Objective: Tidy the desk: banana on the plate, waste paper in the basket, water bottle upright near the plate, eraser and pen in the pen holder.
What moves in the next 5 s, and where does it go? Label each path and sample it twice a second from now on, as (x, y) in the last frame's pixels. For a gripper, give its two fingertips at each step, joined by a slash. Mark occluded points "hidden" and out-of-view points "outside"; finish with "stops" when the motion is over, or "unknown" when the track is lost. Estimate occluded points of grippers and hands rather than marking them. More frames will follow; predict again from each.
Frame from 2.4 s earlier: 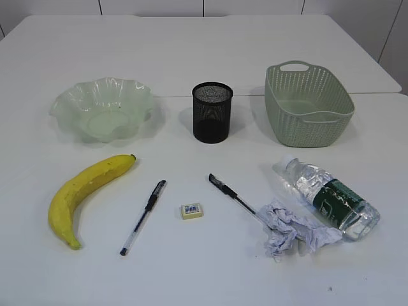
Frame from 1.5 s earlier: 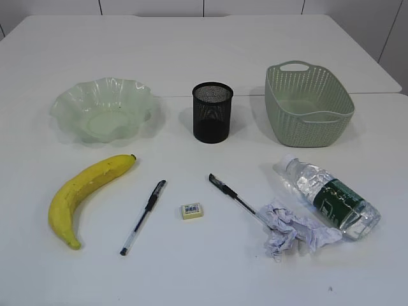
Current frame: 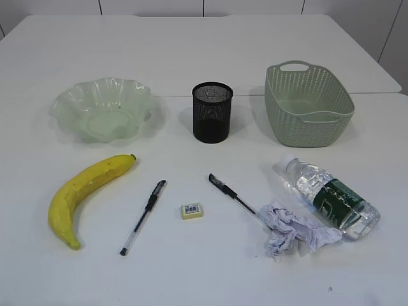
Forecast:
yellow banana: (82, 189) (82, 189) (82, 189) (82, 189) (82, 189) (82, 189) (82, 189) (82, 189) (83, 190) (82, 188) (78, 129)
robot's left gripper: outside outside outside outside (2, 131)/(34, 141) (46, 154)/(76, 164) (68, 155)/(95, 164) (74, 177)/(100, 186) (81, 185)/(100, 191) (79, 187)/(93, 192) (75, 132)/(90, 135)

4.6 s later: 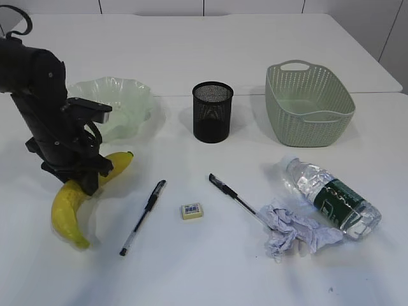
yellow banana: (82, 188) (78, 121) (88, 73) (98, 77) (106, 85) (103, 102) (102, 112) stops
robot's left gripper: (78, 185)/(92, 189) (74, 121)/(90, 125) (79, 66)/(95, 64) (83, 66)/(95, 59) (99, 83)/(110, 76) (92, 96)/(104, 88) (88, 100)/(105, 89) (63, 62)/(84, 54) (12, 56)/(37, 54) outside outside
robot's right gripper: outside outside outside outside outside outside outside outside outside outside (401, 155)/outside

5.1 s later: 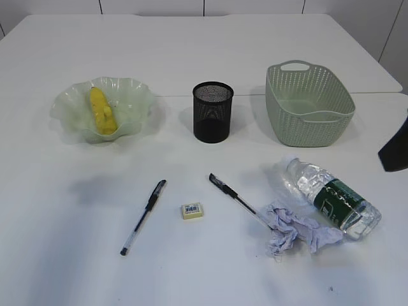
crumpled white paper: (298, 229) (298, 229) (298, 229) (298, 229) (299, 230) (302, 234) (305, 231) (307, 215) (303, 169) (308, 84) (317, 71)
robot's right gripper: (387, 164)/outside (300, 220)/(323, 208) (277, 218)/(302, 202) (274, 225)/(298, 207) (273, 234)/(294, 216) (272, 238)/(293, 219) (281, 238)/(292, 228) (283, 226)/(294, 217) (272, 161)/(283, 153) (290, 55)/(305, 47) (303, 54)/(317, 50)

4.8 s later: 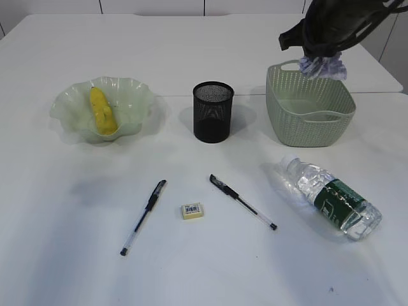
crumpled white paper: (322, 66) (310, 80) (301, 93) (300, 105) (300, 108) (300, 108) (300, 108) (300, 108) (300, 108) hidden hidden
robot's right gripper: (305, 50)/(320, 45) (293, 64)/(306, 61) (288, 75)/(304, 71) (296, 70)/(317, 65) (316, 71)/(339, 64) (390, 98)/outside (356, 121)/(380, 117) (316, 163)/(336, 152) (300, 167)/(324, 154) (300, 186)/(323, 173) (295, 189)/(317, 176)

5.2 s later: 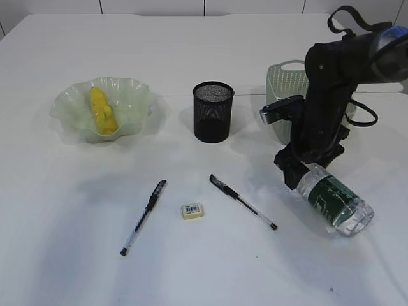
clear water bottle with green label: (328, 194) (325, 197) (336, 166) (369, 189) (347, 167) (272, 107) (236, 65) (231, 55) (231, 53) (234, 46) (238, 39)
robot's left gripper: outside outside outside outside outside outside outside outside (21, 87)/(48, 88) (93, 90)/(120, 96) (121, 54)/(151, 66)
robot's right gripper: (292, 185)/(313, 173) (290, 186)/(309, 178) (296, 149)/(317, 143) (341, 171)/(365, 162) (308, 148)/(328, 137) (231, 68)/(245, 57) (206, 13)/(217, 4) (202, 2)/outside (202, 1)/outside outside outside

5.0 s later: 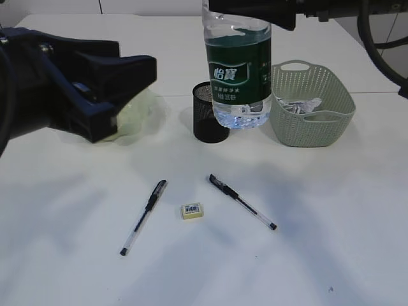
clear water bottle with green label: (238, 39) (225, 37) (203, 50) (190, 59) (190, 60) (191, 69) (181, 63) (148, 48) (70, 34) (37, 42) (27, 45)
robot's left gripper: (121, 54)/(151, 66) (154, 46)/(198, 57) (180, 57)/(223, 70) (181, 47)/(224, 56) (188, 49)/(219, 54) (189, 59)/(218, 68) (184, 56)/(213, 66) (144, 34)/(172, 39) (58, 21)/(85, 21) (26, 32)/(53, 32) (19, 31)/(46, 31)
robot's right gripper: outside outside outside outside outside (156, 13)/outside (156, 16)/outside (157, 9)/outside (197, 103)/(214, 82) (289, 145)/(320, 128) (312, 152)/(344, 132)

